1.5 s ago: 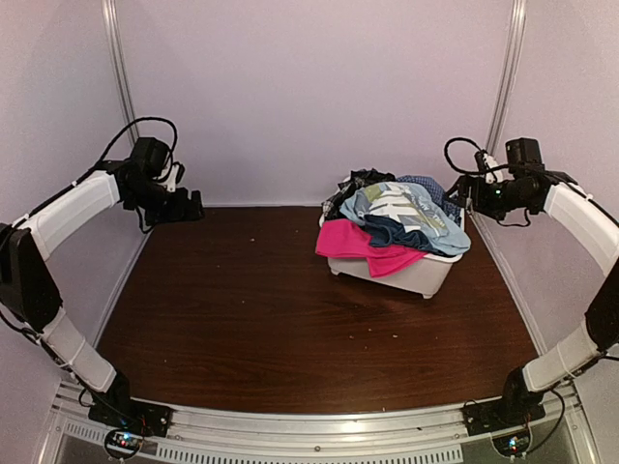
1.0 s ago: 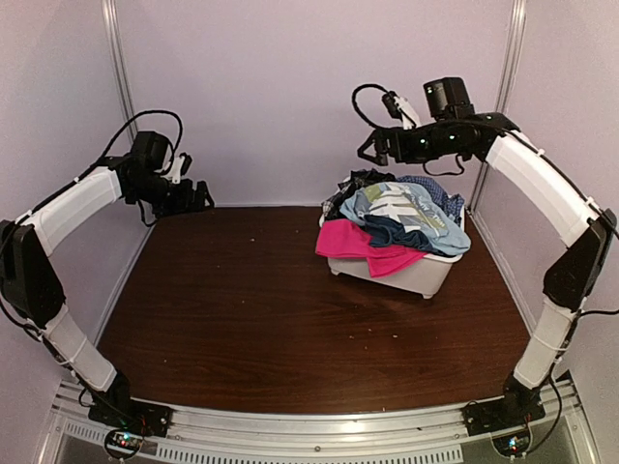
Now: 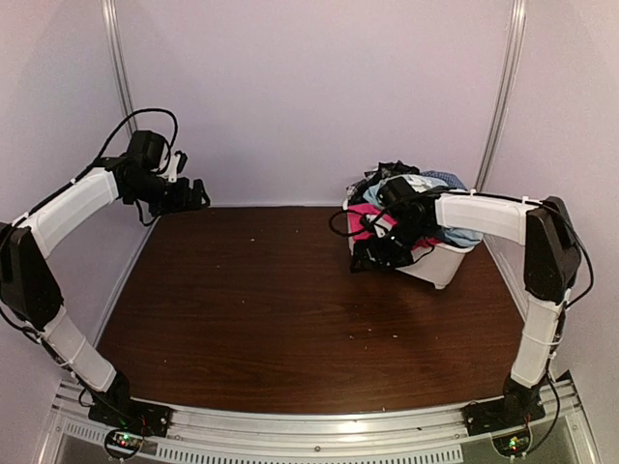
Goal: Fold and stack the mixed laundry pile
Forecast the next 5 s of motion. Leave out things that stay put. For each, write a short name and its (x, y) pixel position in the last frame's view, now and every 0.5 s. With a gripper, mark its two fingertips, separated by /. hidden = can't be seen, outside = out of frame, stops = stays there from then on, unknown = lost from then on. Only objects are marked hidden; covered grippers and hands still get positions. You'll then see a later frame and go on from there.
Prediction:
white laundry basket with clothes: (412, 236) (436, 224) (459, 212) stops
light blue T-shirt: (424, 203) (449, 194) (474, 186) (474, 186) (474, 187) (467, 169) (421, 211) (374, 256) (339, 288) (339, 288) (333, 288)
robot's left gripper: (179, 208)/(210, 203) (180, 203)/(211, 198) (182, 199)/(212, 195) (190, 195)/(219, 190) (190, 196)/(219, 191) (187, 191)/(217, 186) (182, 189)/(213, 182) (178, 205)/(208, 198) (218, 247)/(239, 247) (238, 280)/(255, 275) (247, 276)/(247, 275)
robot's right gripper: (354, 270)/(384, 267) (422, 246)/(452, 248) (453, 211)/(483, 216) (465, 140)/(495, 149) (462, 186)/(483, 189) (464, 143)/(466, 143) (372, 73)/(373, 73) (373, 196)/(390, 204) (348, 296)/(366, 291) (339, 321)/(357, 314) (337, 326)/(355, 320)

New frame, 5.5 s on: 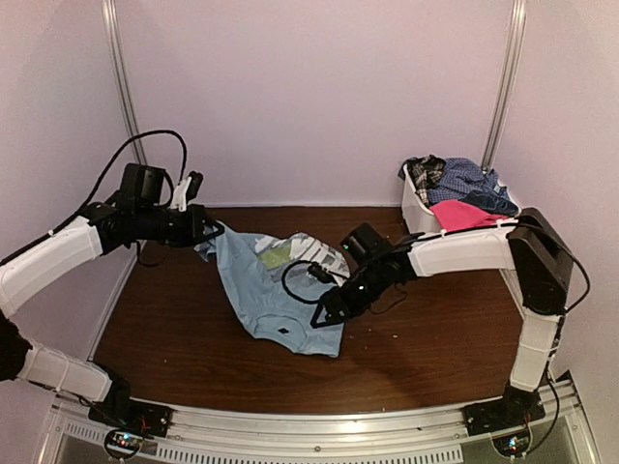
light blue T-shirt: (282, 287) (324, 300) (322, 303) (322, 304) (325, 301) (326, 248) (349, 272) (372, 319) (373, 325) (381, 319) (346, 318)
robot's left gripper: (224, 231)/(225, 231) (386, 253)/(406, 267) (246, 247)/(272, 250) (249, 280)/(270, 281) (274, 280)/(278, 279) (252, 216)/(253, 216) (215, 239)/(237, 239) (253, 315)/(276, 332) (333, 378)/(340, 404) (333, 390)/(333, 391) (227, 281)/(227, 281)
robot's right gripper: (313, 324)/(327, 319) (400, 294)/(415, 296) (401, 311)/(423, 315) (400, 335)/(416, 334) (409, 307)/(410, 307) (428, 194)/(429, 194) (435, 172)/(435, 172) (421, 198)/(422, 198) (427, 213)/(428, 213) (434, 226)/(435, 226) (417, 240)/(418, 240)

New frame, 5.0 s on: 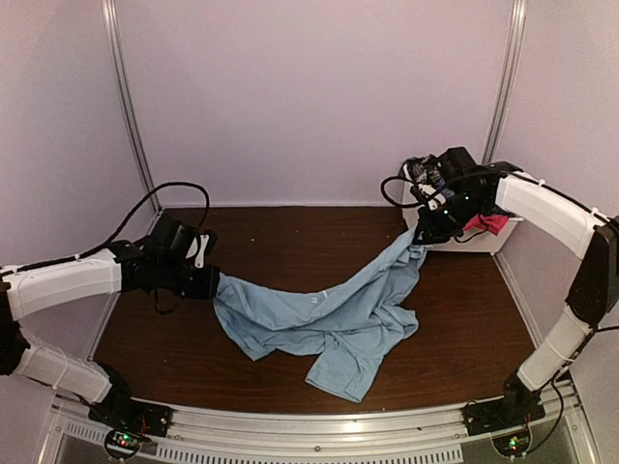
light blue T-shirt: (342, 318) (339, 322) (339, 321) (339, 321) (339, 321) (339, 321) (337, 300) (329, 226) (298, 152) (286, 182) (288, 246)
robot's left gripper: (223, 288)/(224, 288) (194, 303)/(211, 300) (226, 300)/(241, 300) (239, 323)/(245, 324) (238, 296)/(248, 298) (233, 315)/(247, 319) (242, 315)/(242, 315) (209, 164)/(209, 164) (143, 79)/(143, 79) (85, 57)/(86, 57) (161, 167)/(164, 166)
robot's right gripper: (414, 242)/(415, 242) (400, 263)/(400, 263) (401, 260)/(401, 260) (403, 258)/(404, 258) (404, 259)/(405, 259) (405, 258)/(406, 258) (406, 258)/(407, 258) (431, 139)/(431, 139) (456, 72)/(457, 73) (500, 29)/(500, 29) (364, 141)/(392, 141)

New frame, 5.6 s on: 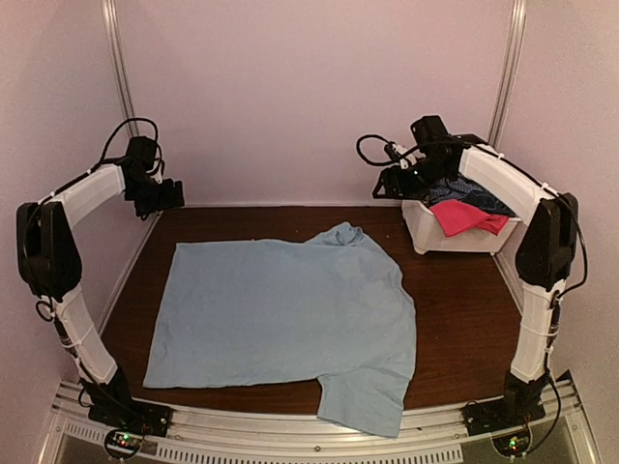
light blue T-shirt: (290, 320) (290, 320) (290, 320) (290, 320) (292, 315) (292, 315) (292, 315) (295, 311) (301, 298) (305, 292) (305, 288)
robot's left gripper: (158, 211)/(186, 204) (191, 235)/(215, 232) (207, 234)/(230, 231) (205, 234)/(229, 232) (194, 239)/(221, 237) (192, 243)/(217, 240) (198, 255)/(221, 251) (191, 254)/(212, 249) (195, 238)/(218, 233) (189, 253)/(215, 249) (186, 319)/(209, 314)
robot's right gripper: (374, 197)/(393, 198) (352, 235)/(364, 237) (334, 228)/(346, 232) (334, 238)/(334, 238) (308, 170)/(322, 177) (351, 200)/(359, 202) (357, 246)/(361, 246) (376, 234)/(382, 234) (372, 220)/(389, 221) (369, 231)/(387, 232) (384, 307)/(401, 307)

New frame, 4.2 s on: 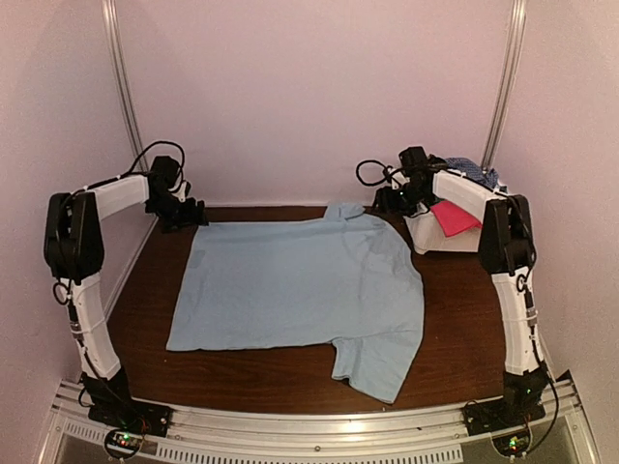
light blue T-shirt: (305, 292) (305, 292) (305, 285) (305, 279) (305, 279) (305, 279) (305, 279) (306, 283) (306, 285) (306, 286) (308, 293)
robot's left gripper: (184, 230)/(209, 224) (188, 302)/(213, 298) (185, 309)/(206, 304) (171, 295)/(193, 288) (166, 331)/(187, 319) (165, 335)/(185, 322) (166, 342)/(183, 330) (171, 345)/(184, 336) (174, 343)/(182, 338) (178, 349)/(182, 345) (173, 354)/(174, 353)
robot's right gripper: (372, 210)/(390, 212) (377, 282)/(394, 283) (383, 297)/(399, 298) (394, 284)/(411, 286) (410, 334)/(425, 339) (398, 335)/(408, 339) (406, 338)/(406, 338) (413, 341)/(413, 341) (415, 341)/(415, 341) (415, 341)/(415, 341) (422, 343)/(422, 343)

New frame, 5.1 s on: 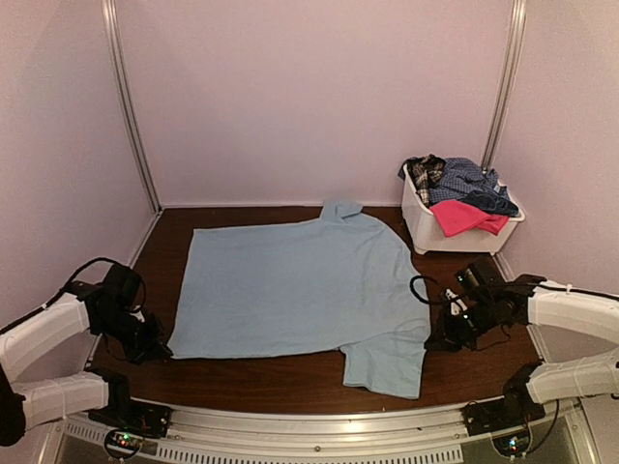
light blue T-shirt: (309, 295) (308, 288) (304, 279) (303, 275) stops
robot's left gripper: (170, 354)/(171, 354) (169, 324)/(169, 324) (169, 305)/(170, 305) (173, 299)/(174, 298) (175, 296)/(176, 295) (177, 297)/(178, 297) (177, 296)/(178, 296) (177, 297)/(177, 297) (174, 296)/(174, 296) (159, 300)/(176, 287) (161, 329)/(177, 316)
robot's right gripper: (425, 347)/(425, 347) (422, 323)/(422, 323) (416, 290)/(416, 290) (412, 281)/(412, 281) (407, 273)/(407, 273) (405, 276)/(405, 276) (402, 271)/(402, 271) (401, 270)/(401, 270) (400, 265)/(400, 265) (400, 259)/(414, 265) (416, 300)/(430, 304)

